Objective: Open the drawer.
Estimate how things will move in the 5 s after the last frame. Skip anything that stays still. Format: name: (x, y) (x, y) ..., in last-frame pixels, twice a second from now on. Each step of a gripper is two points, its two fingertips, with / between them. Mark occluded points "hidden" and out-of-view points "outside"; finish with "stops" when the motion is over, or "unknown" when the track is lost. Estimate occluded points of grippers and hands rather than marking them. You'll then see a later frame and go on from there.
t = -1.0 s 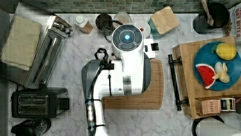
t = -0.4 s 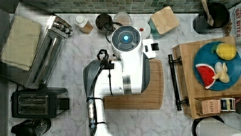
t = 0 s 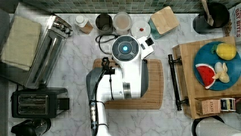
wooden drawer with black handle: (204, 78) (204, 78) (204, 78) (204, 78) (204, 78) (204, 78) (204, 78) (204, 78) (203, 78) (198, 79) (182, 82)
gripper: (140, 65)/(122, 61) (148, 71)/(131, 74) (165, 74)/(148, 78) (183, 77)/(166, 81) (184, 77)/(167, 82) (182, 75)/(166, 80) (178, 75)/(163, 80) (177, 76)/(162, 80) (177, 80)/(162, 83) (170, 81)/(155, 82) (151, 84)/(137, 86)

